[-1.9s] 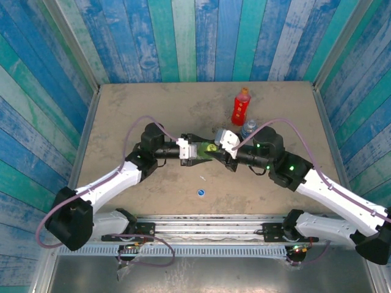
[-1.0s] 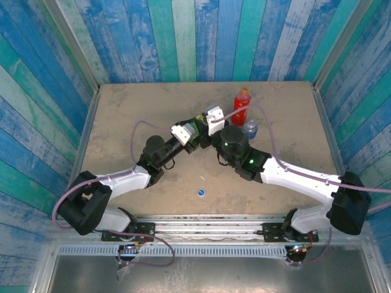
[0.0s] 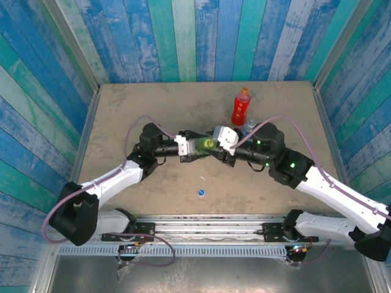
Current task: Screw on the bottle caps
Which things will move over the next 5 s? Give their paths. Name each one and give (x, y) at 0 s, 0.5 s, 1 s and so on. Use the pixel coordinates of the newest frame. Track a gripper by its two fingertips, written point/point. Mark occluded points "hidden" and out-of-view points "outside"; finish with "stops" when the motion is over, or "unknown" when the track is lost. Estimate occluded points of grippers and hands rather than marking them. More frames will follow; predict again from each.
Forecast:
green plastic bottle: (200, 146) (200, 148) (200, 147) (197, 134) (198, 137) (199, 143) (197, 147) (197, 147) (195, 143) (198, 143) (201, 146)
yellow-green bottle cap: (209, 143) (208, 145) (208, 143) (203, 123) (206, 131) (208, 137) hidden (206, 144) (204, 138) stops
robot's left gripper: (209, 138)/(210, 154) (209, 141)/(210, 157) (209, 139)/(210, 155) (199, 122)/(208, 134) (195, 120)/(205, 131) (204, 136)/(208, 150) (205, 139)/(207, 154) (204, 138)/(207, 153) (203, 136)/(207, 150) (201, 132)/(206, 147) (202, 134)/(207, 150)
robot's right gripper: (202, 148)/(207, 134) (201, 148)/(204, 140) (202, 146)/(204, 138) (198, 123)/(204, 119) (202, 123)/(214, 114) (210, 149)/(213, 135) (209, 150)/(209, 143) (208, 148)/(210, 141) (207, 147)/(213, 135) (207, 150)/(216, 134) (197, 141)/(200, 134)

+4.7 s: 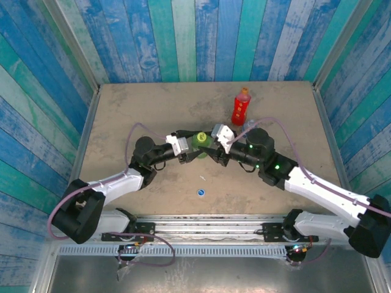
green plastic bottle: (201, 145) (202, 147) (202, 125) (195, 119) stops
yellow-green bottle cap: (202, 137) (203, 134) (200, 107) (193, 101) stops
clear bottle with blue label: (249, 131) hidden (249, 131) (249, 131) (249, 131) (249, 131) (249, 131) (248, 132) (238, 138) (212, 148) (208, 149)
robot's left gripper: (202, 133)/(207, 149) (199, 128)/(208, 150) (171, 139)/(188, 149) (167, 143)/(185, 151) (170, 142)/(188, 152) (182, 144)/(197, 158) (183, 145)/(198, 159) (184, 145)/(198, 160) (185, 144)/(200, 160) (191, 147)/(203, 163) (193, 148)/(205, 165)
robot's right gripper: (199, 147)/(206, 134) (198, 138)/(202, 132) (196, 109)/(202, 106) (188, 103)/(193, 100) (190, 102)/(206, 95) (239, 111)/(257, 108) (247, 121)/(260, 120) (247, 120)/(254, 119) (236, 126)/(241, 124) (204, 140)/(209, 136) (201, 141)/(207, 136)

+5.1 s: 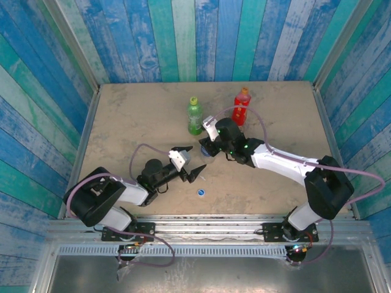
clear bottle with blue label: (208, 150) (208, 148) (208, 148) (207, 147) (204, 150) (202, 151) (202, 151) (202, 151) (202, 153) (204, 161) (204, 161)
blue and white bottle cap: (201, 193) (201, 193) (201, 193) (201, 193) (201, 193) (201, 192) (201, 192) (201, 191) (203, 174) (206, 146) (205, 148)
robot's left gripper: (193, 148)/(205, 165) (199, 144)/(211, 159) (203, 137)/(217, 151) (206, 139)/(216, 149) (203, 144)/(211, 154) (201, 144)/(209, 155) (201, 145)/(209, 155) (201, 145)/(209, 155) (202, 146)/(210, 157) (206, 151)/(211, 163) (206, 152)/(211, 164)
robot's right gripper: (200, 141)/(208, 135) (209, 143)/(223, 133) (222, 144)/(238, 135) (224, 146)/(239, 137) (216, 167)/(227, 155) (205, 199)/(207, 186) (199, 196)/(201, 187) (199, 194)/(200, 188) (202, 176)/(204, 170) (204, 150)/(208, 144) (202, 152)/(205, 146)

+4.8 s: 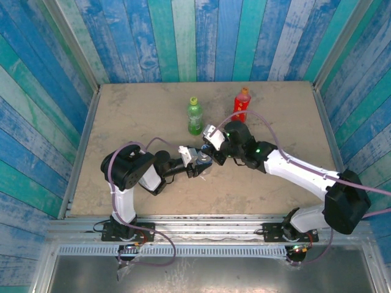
robot's right gripper: (202, 151)/(206, 145) (202, 153)/(205, 147) (202, 153)/(205, 148) (201, 154)/(204, 148) (201, 152)/(211, 140) (204, 149)/(208, 146) (205, 151)/(207, 150) (209, 159)/(213, 157) (206, 151)/(210, 149) (207, 155)/(209, 154) (207, 158)/(211, 155)

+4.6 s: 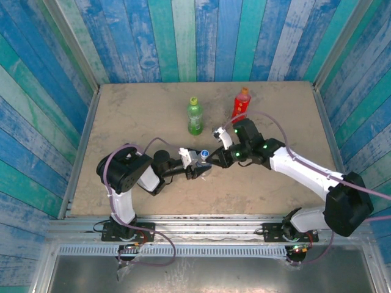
clear bottle with blue label: (204, 162) (204, 162) (205, 163) (205, 164) (206, 166) stops
blue and white bottle cap: (205, 153) (205, 154) (205, 156) (207, 157) (209, 159) hidden hidden hidden (216, 166) hidden (216, 166)
robot's left gripper: (206, 154)/(211, 166) (206, 154)/(210, 166) (206, 154)/(211, 167) (207, 155)/(211, 168) (212, 161)/(215, 176) stops
robot's right gripper: (207, 161)/(208, 159) (207, 154)/(211, 151) (204, 152)/(206, 151) (208, 163)/(212, 159) (219, 174)/(222, 158) (218, 174)/(217, 164) (216, 171)/(216, 165) (214, 168)/(218, 165) (215, 169)/(221, 155) (216, 171)/(216, 160) (215, 170)/(216, 163)

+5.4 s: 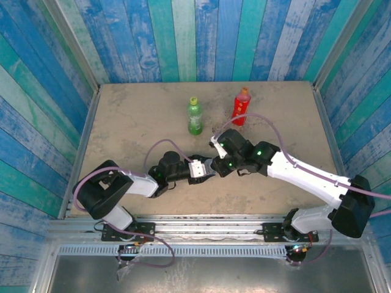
clear bottle with blue label: (206, 167) (207, 169) (207, 170) (207, 169) (207, 168) (209, 172) (209, 174) (208, 166) (208, 148) (207, 150) (205, 158)
blue and white bottle cap: hidden (215, 167) hidden hidden hidden (217, 170) (216, 172) (214, 162) (214, 140) (212, 143) (209, 154)
robot's left gripper: (211, 160)/(214, 175) (213, 162)/(215, 177) (213, 164)/(215, 178) (213, 163)/(215, 178) (211, 160)/(214, 175) (215, 166)/(216, 181) (219, 169)/(217, 185) (218, 164)/(217, 180) (211, 136)/(219, 148) (209, 140)/(214, 155) (213, 153)/(213, 169)
robot's right gripper: (213, 166)/(217, 163) (219, 168)/(227, 155) (217, 173)/(216, 161) (216, 171)/(215, 165) (213, 166)/(218, 163) (217, 180)/(220, 166) (215, 178)/(215, 168) (213, 172)/(214, 165) (211, 139)/(217, 137) (208, 150)/(216, 138) (206, 159)/(208, 150)

